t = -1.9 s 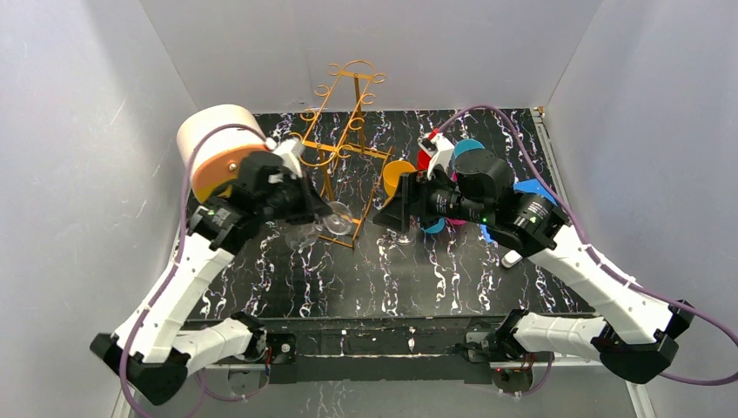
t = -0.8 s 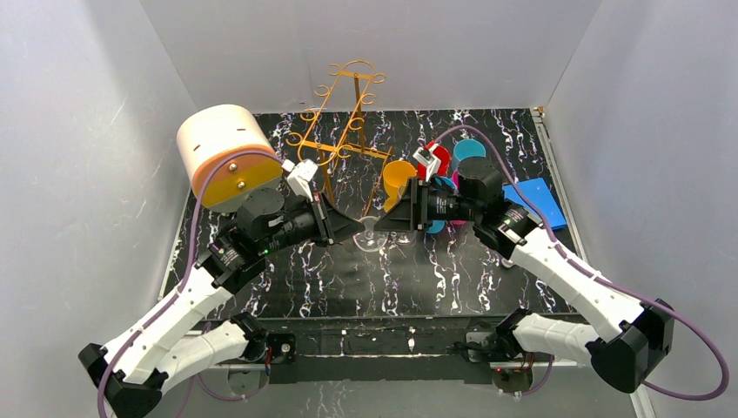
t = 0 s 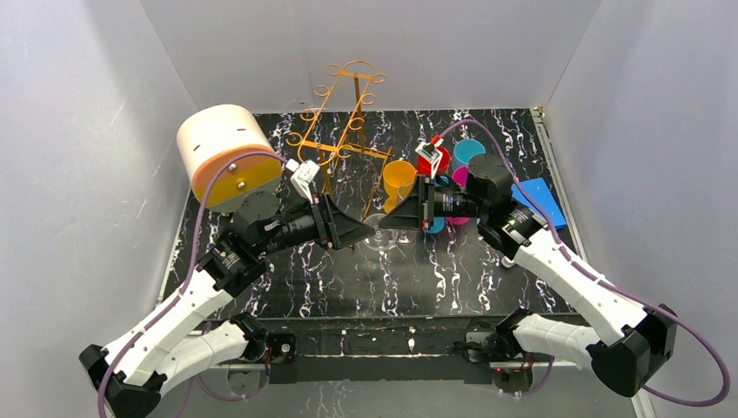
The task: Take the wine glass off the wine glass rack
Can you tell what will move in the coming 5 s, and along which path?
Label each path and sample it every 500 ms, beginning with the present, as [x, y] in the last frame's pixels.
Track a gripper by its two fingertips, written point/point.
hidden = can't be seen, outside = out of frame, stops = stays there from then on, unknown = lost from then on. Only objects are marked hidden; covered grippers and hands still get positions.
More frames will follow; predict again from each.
clear wine glass: [379, 233] [379, 234] [379, 236] [379, 238] [379, 246] [388, 237] [391, 238] [395, 240] [399, 241] stops
robot's left gripper: [366, 228]/[374, 229] [380, 237]/[381, 237] [382, 243]/[382, 243] [374, 259]/[375, 260] [369, 279]/[369, 281] [364, 284]/[363, 286] [367, 285]/[366, 287] [364, 289]/[363, 292] [360, 289]/[359, 291] [364, 284]/[363, 287] [364, 279]/[363, 283]
robot's right gripper: [378, 222]/[378, 222] [378, 221]/[378, 221] [378, 222]/[378, 222] [383, 220]/[387, 216] [408, 192]/[416, 195] [415, 195]/[420, 201] [414, 200]/[414, 203] [419, 207]/[418, 209] [421, 213]/[420, 215] [421, 210]/[421, 211] [421, 207]/[421, 208]

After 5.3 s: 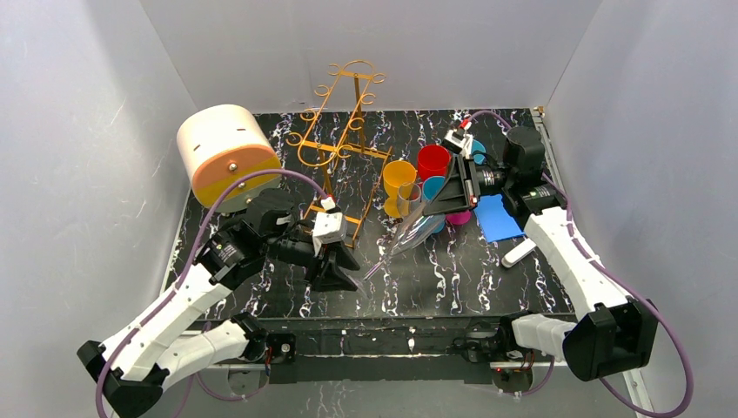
clear wine glass: [405, 240] [404, 245] [399, 239] [418, 238] [443, 239] [461, 242] [447, 243] [437, 239] [433, 233] stops
robot's left gripper: [359, 268]/[359, 284] [346, 260]/[350, 285] [336, 257]/[343, 284] [329, 235]/[347, 269] [309, 212]/[341, 232] [292, 216]/[328, 229] [286, 216]/[323, 225] [282, 218]/[320, 227] stops
robot's right gripper: [422, 212]/[421, 212] [420, 219]/[419, 219] [418, 213]/[418, 213] [429, 212]/[430, 212] [457, 215]/[458, 215] [469, 213]/[470, 213] [444, 222]/[445, 222] [432, 223]/[433, 223] [428, 219]/[429, 219] stops

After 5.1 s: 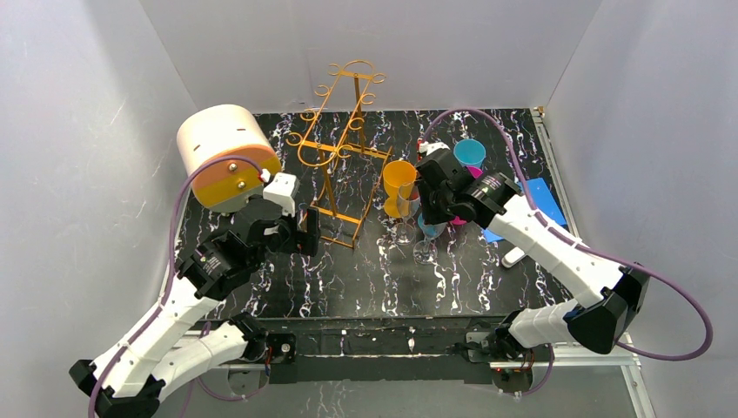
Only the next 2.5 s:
robot's left gripper: [282, 222]/[320, 231] [269, 225]/[308, 230] [232, 207]/[272, 200] [224, 168]/[264, 157] [214, 167]/[255, 154] [211, 161]/[253, 149]
robot's right gripper: [425, 216]/[429, 215] [423, 207]/[431, 206] [429, 184]/[461, 180] [476, 135]/[513, 141] [467, 133]/[501, 140] [471, 138]/[505, 144]

